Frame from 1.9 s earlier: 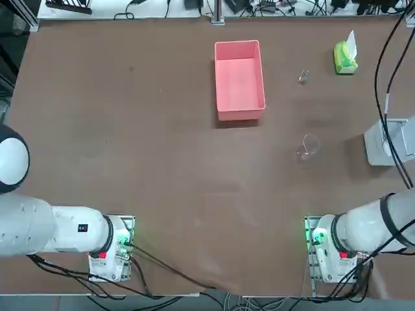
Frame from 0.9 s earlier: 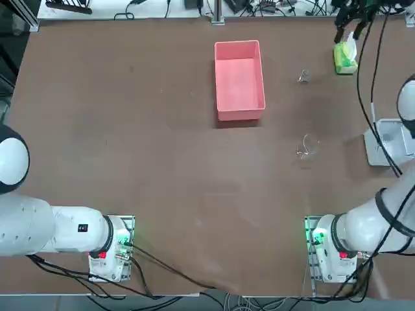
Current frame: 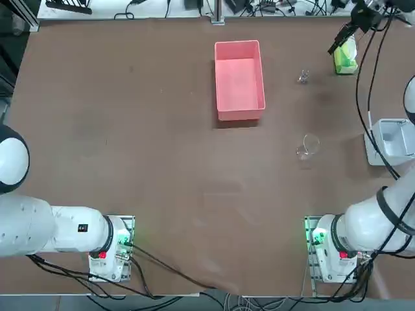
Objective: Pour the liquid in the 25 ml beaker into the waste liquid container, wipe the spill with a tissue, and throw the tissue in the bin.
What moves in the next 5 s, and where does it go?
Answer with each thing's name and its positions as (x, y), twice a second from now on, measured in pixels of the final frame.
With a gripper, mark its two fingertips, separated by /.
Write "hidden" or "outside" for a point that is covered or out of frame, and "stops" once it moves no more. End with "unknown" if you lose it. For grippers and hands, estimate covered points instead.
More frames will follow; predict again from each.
right gripper: (329, 53)/(340, 45) (328, 53)/(332, 41) (328, 59)/(329, 43) (325, 67)/(324, 51) (323, 75)/(321, 57) (320, 79)/(318, 62) (316, 81)/(314, 64) (313, 81)/(311, 64) (310, 82)/(307, 65) (307, 83)/(305, 65) (306, 84)/(303, 67)

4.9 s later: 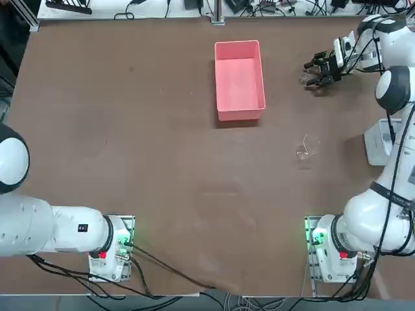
small glass beaker: (303, 76) (303, 76) (303, 76) (303, 76) (303, 75) (303, 66) (302, 52) (298, 40) (287, 37) (275, 37) (268, 41)
right gripper: (307, 84)/(304, 66) (304, 86)/(302, 68) (302, 87)/(300, 71) (301, 85)/(299, 73) (301, 82)/(299, 70) (301, 72)/(300, 60) (299, 58)/(298, 46) (295, 47)/(294, 36) (285, 45)/(284, 33) (273, 46)/(272, 35) (266, 50)/(266, 39)

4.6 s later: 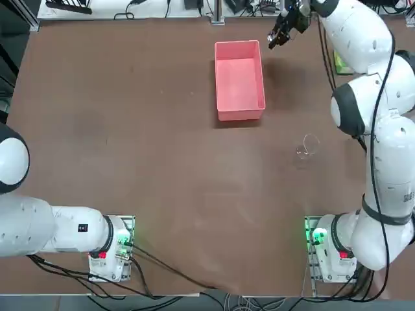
small glass beaker: (273, 38) (267, 42) (260, 45) (257, 47) hidden hidden hidden hidden hidden hidden hidden
right gripper: (270, 47)/(270, 36) (264, 51)/(264, 40) (258, 55)/(259, 45) (254, 57)/(255, 47) (253, 57)/(254, 48) (254, 56)/(254, 47) (263, 51)/(263, 43) (261, 52)/(261, 44) (259, 54)/(259, 46) (256, 55)/(256, 49) (256, 56)/(256, 50)

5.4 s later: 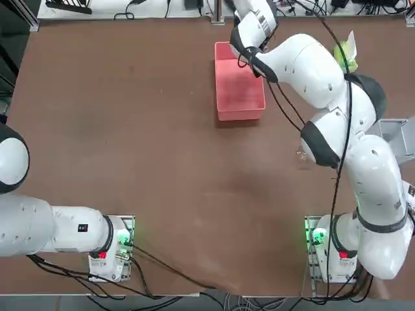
small glass beaker: hidden hidden hidden hidden hidden hidden hidden hidden (293, 35) (298, 38) (301, 41)
right gripper: (255, 57)/(255, 51) (254, 59)/(254, 53) (253, 61)/(253, 55) (253, 63)/(253, 57) (252, 64)/(252, 58) (253, 64)/(253, 58) (263, 53)/(264, 46) (279, 44)/(280, 37) (290, 43)/(292, 35) (294, 46)/(296, 37) (298, 49)/(298, 38)

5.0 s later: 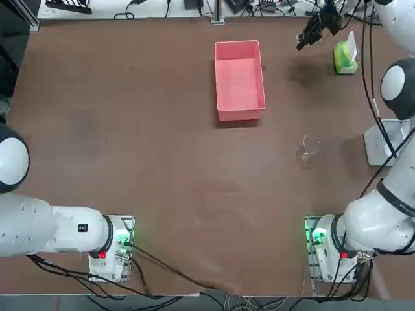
small glass beaker: (301, 41) (301, 52) (304, 62) (305, 68) (303, 73) (303, 75) stops
right gripper: (298, 49)/(298, 38) (299, 59)/(298, 48) (302, 68)/(301, 57) (303, 74)/(301, 63) (302, 79)/(300, 68) (302, 82)/(299, 69) (302, 85)/(298, 69) (307, 80)/(303, 63) (323, 71)/(320, 53) (339, 62)/(336, 45) (348, 54)/(348, 40)

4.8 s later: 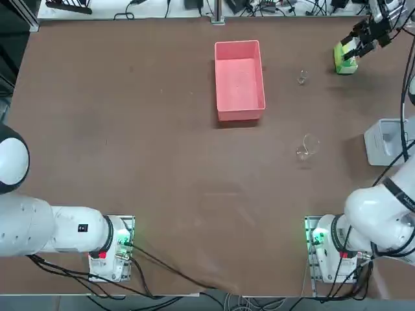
white tissue: (351, 47) (351, 47) (351, 47) (351, 47) (351, 47) (352, 46) (352, 46) (352, 45) (350, 39) (349, 32) (322, 32)
right gripper: (344, 58)/(342, 42) (351, 51)/(354, 38) (347, 42)/(352, 36) (343, 43)/(348, 33) (346, 47)/(349, 39) (347, 48)/(350, 41) (348, 47)/(350, 42) (348, 47)/(350, 43) (345, 38)/(347, 34) (341, 30)/(344, 25) (316, 27)/(319, 23)

